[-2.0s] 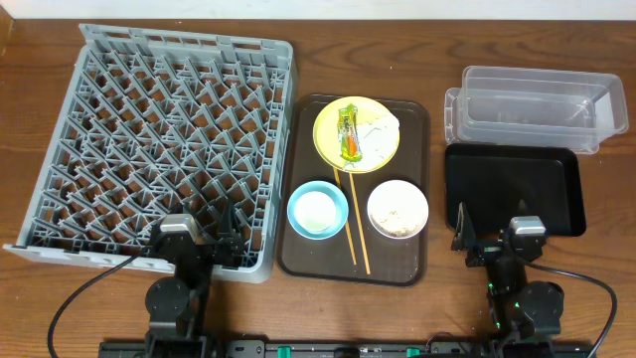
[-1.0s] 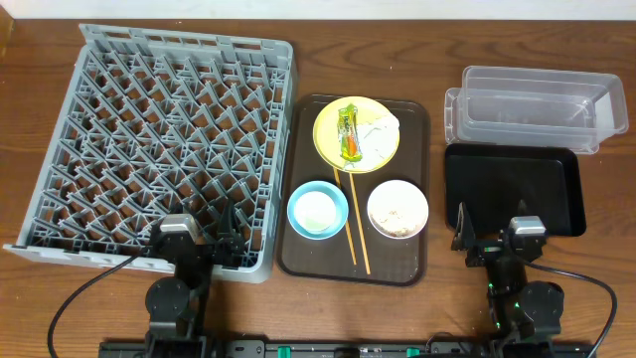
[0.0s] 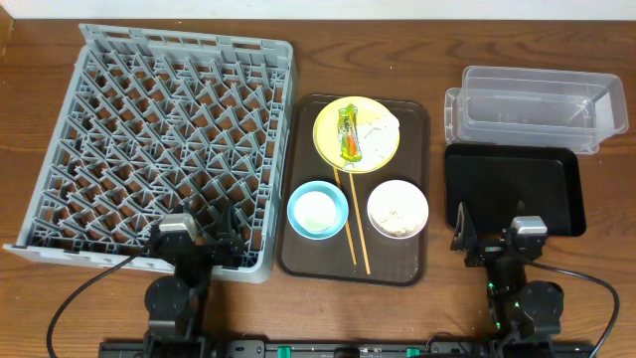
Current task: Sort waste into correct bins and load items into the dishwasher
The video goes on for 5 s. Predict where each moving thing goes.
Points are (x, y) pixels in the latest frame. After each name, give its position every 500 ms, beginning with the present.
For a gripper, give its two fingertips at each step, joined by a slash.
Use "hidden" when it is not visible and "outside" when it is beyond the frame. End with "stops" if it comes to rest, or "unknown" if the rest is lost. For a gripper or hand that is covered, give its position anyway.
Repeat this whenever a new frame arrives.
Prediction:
green and orange snack wrapper: (349, 132) (349, 132) (349, 132) (349, 132) (348, 132) (346, 132) (406, 126) (467, 119) (503, 115) hidden (495, 118)
crumpled white napkin: (370, 139) (370, 139) (370, 139) (370, 139) (370, 139) (370, 139) (370, 139) (370, 139) (370, 139) (370, 139) (380, 123)
robot's left gripper: (181, 207)/(228, 203) (175, 224)/(223, 216) (168, 228)/(219, 218) stops
robot's right gripper: (463, 204)/(517, 203) (454, 186)/(507, 180) (421, 134)/(467, 125) (360, 106)/(396, 89) (340, 133)/(366, 127) (344, 144)/(344, 144) (400, 89)/(400, 89) (514, 102)/(514, 102) (482, 74)/(513, 93) (362, 124)/(398, 117) (365, 148)/(379, 147)

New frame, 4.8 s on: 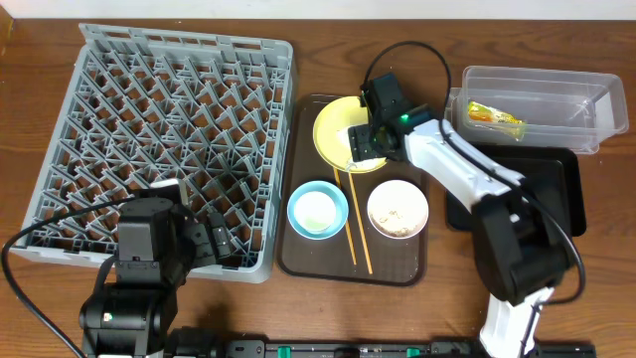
crumpled white napkin: (370, 139) (395, 99) (507, 72) (506, 99) hidden hidden (506, 111) stops
pale pink bowl: (397, 209) (397, 209) (397, 209) (397, 209) (397, 209) (397, 209) (397, 209) (397, 209) (397, 209) (403, 206) (429, 194)
robot's right gripper: (357, 145)/(388, 141) (379, 134)/(379, 134) (519, 82)/(519, 82) (504, 79)/(542, 102) (417, 153)/(453, 146) (363, 217)/(384, 204) (366, 229)/(379, 222) (367, 230)/(377, 226) (374, 225)/(374, 225) (369, 207)/(369, 207) (424, 167)/(424, 167)

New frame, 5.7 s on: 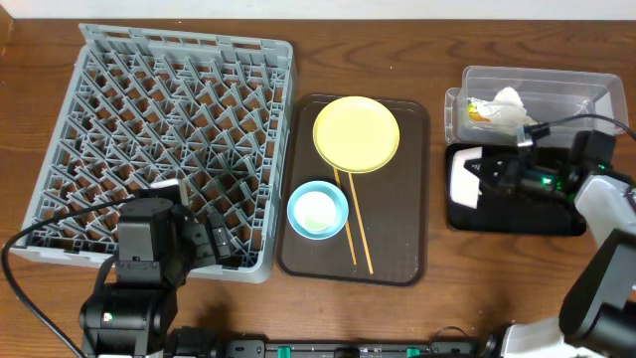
pale pink bowl: (466, 177) (487, 176) (519, 178) (532, 181) (494, 159) (395, 127) (374, 119) (366, 124) (366, 127) (369, 132) (370, 132)
rice and food scraps: hidden (491, 201) (497, 197) (505, 196) stops
white cup: (315, 211) (315, 211) (315, 211) (315, 211) (315, 211) (315, 211) (315, 211) (315, 211) (315, 211) (315, 211) (327, 193)
robot's right gripper: (468, 164)/(468, 164) (498, 162)/(498, 162) (536, 164)/(536, 164) (549, 165)/(549, 165) (503, 140)/(503, 140) (387, 127)/(387, 127) (349, 130)/(349, 130) (345, 146)/(348, 144) (330, 159)/(364, 137) (329, 199)/(354, 178) (324, 214)/(336, 206)

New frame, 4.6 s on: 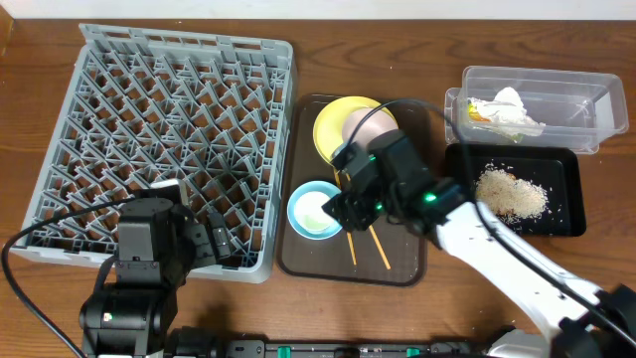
white cup: (315, 211) (330, 189) (349, 160) (346, 163) (339, 171) (340, 168) (341, 168) (343, 166) hidden hidden hidden
robot's left gripper: (168, 229)/(220, 219) (168, 229)/(220, 219) (174, 225)/(225, 216) (259, 168)/(289, 162) (325, 155)/(338, 154) (349, 169)/(358, 167) (351, 169)/(357, 168) (351, 165)/(358, 171) (314, 144)/(325, 150) (231, 178)/(258, 169) (156, 211)/(190, 194)
robot's right gripper: (324, 207)/(347, 188) (325, 212)/(334, 207) (352, 169)/(352, 169) (350, 155)/(350, 155) (343, 165)/(343, 165) (341, 157)/(341, 157) (341, 159)/(341, 159) (342, 161)/(344, 156) (381, 145)/(384, 141) (410, 162)/(418, 163) (438, 167)/(451, 166)

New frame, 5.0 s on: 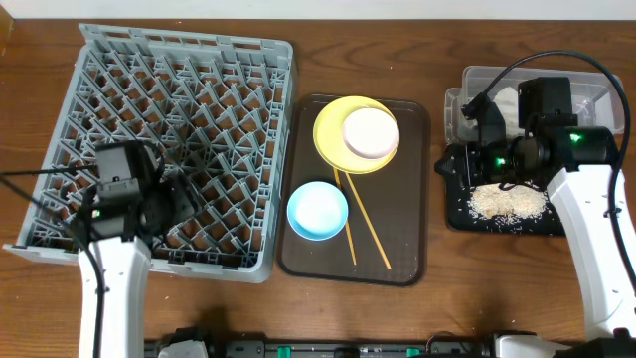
light blue bowl: (317, 210) (317, 210) (317, 210) (317, 210) (317, 210) (314, 211) (285, 158) (227, 111) (212, 118) (200, 131) (194, 137)
robot's left gripper: (156, 213)/(190, 196) (163, 223)/(199, 205) (162, 194)/(206, 176) (283, 188)/(328, 200) (319, 220)/(346, 233) (335, 225)/(336, 225) (322, 167)/(323, 168) (229, 103)/(229, 102) (209, 108)/(209, 108) (175, 120)/(177, 113) (157, 141)/(162, 120)
robot's right gripper: (438, 167)/(452, 166) (439, 169)/(457, 167) (449, 164)/(482, 161) (483, 161)/(526, 167) stops

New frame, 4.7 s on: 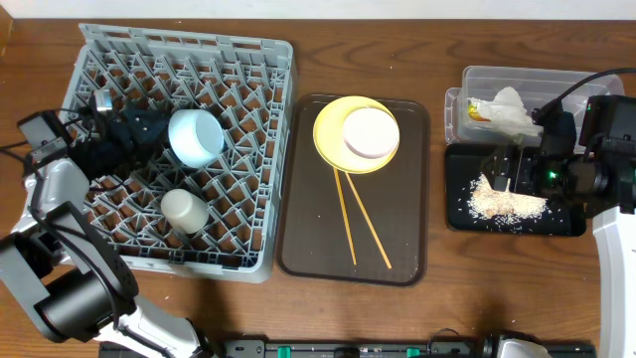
pale pink bowl: (370, 132) (370, 132) (370, 132) (370, 132) (370, 132) (364, 130) (351, 127) (345, 122) (332, 110) (295, 93) (256, 81)
robot's left gripper: (166, 128)/(169, 114) (144, 148)/(156, 123) (141, 143)/(175, 121) (241, 100)/(289, 104) (355, 118)/(389, 146) (353, 134)/(377, 157) (342, 138)/(361, 156) (349, 147)/(357, 155) (357, 134)/(358, 135) (323, 92)/(324, 93) (273, 74)/(273, 74)

